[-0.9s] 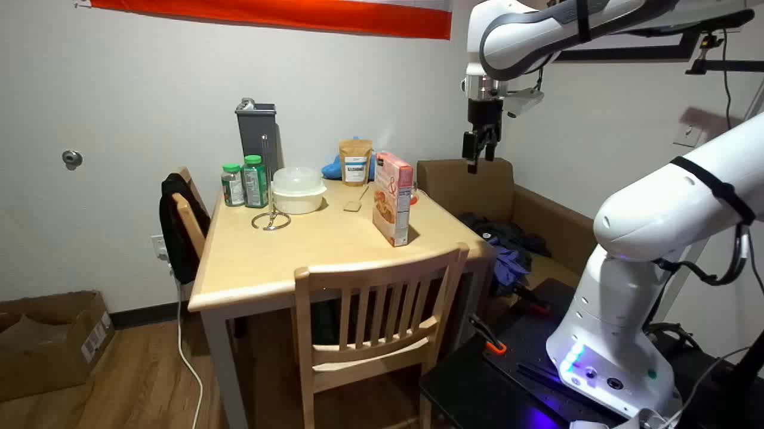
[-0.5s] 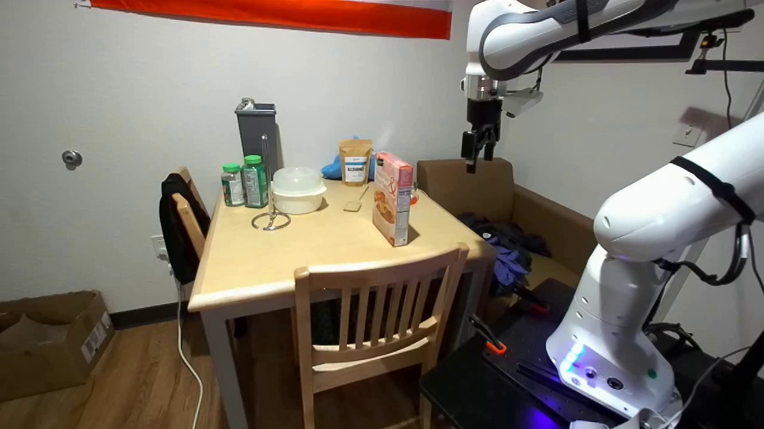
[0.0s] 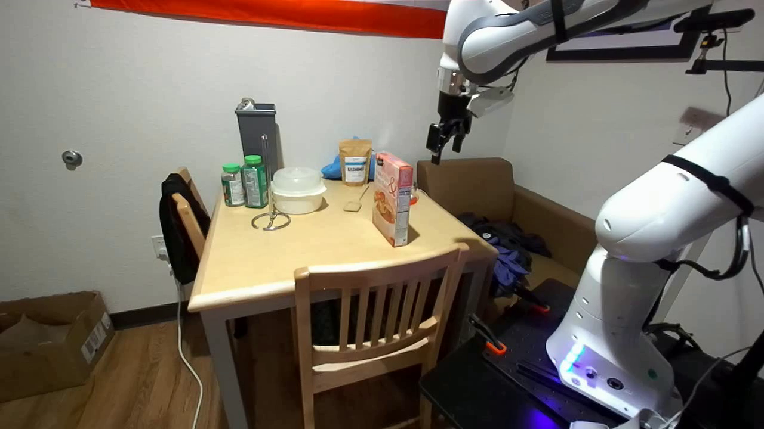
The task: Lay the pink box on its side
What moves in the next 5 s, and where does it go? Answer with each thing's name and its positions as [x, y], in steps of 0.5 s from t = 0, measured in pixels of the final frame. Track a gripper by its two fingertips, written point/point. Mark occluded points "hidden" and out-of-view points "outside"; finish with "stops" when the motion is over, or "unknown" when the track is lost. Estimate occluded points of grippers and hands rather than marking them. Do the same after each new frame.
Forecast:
gripper: [453, 151]/[434, 163] [401, 144]/[375, 157] [406, 135]/[376, 146] [420, 146]/[390, 154] [433, 159]/[404, 164] [432, 160]/[405, 165] [426, 155]/[401, 160] [419, 160]/[392, 163] [410, 160]/[384, 162] [411, 168]/[385, 170] [407, 181]/[391, 182]

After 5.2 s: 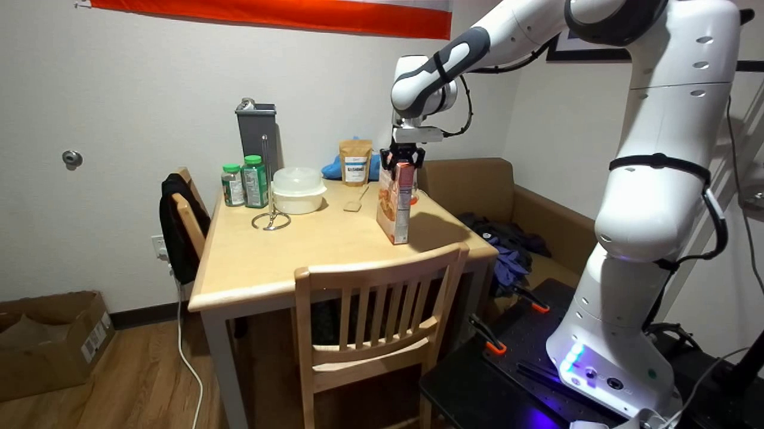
pink cereal box: [395, 195] [403, 170] [410, 182] [412, 194] [409, 201] [406, 205] [404, 210] [403, 211] [403, 211] [398, 226] [398, 228]
gripper: [406, 179]/[393, 180] [412, 157]/[402, 159] [414, 162]/[403, 167] [413, 184]/[403, 190] [405, 189]/[397, 196] [401, 193]/[391, 201] [404, 202]/[385, 219] [405, 207]/[385, 225] [401, 202]/[381, 219] [393, 192]/[371, 207] [385, 168]/[359, 178]

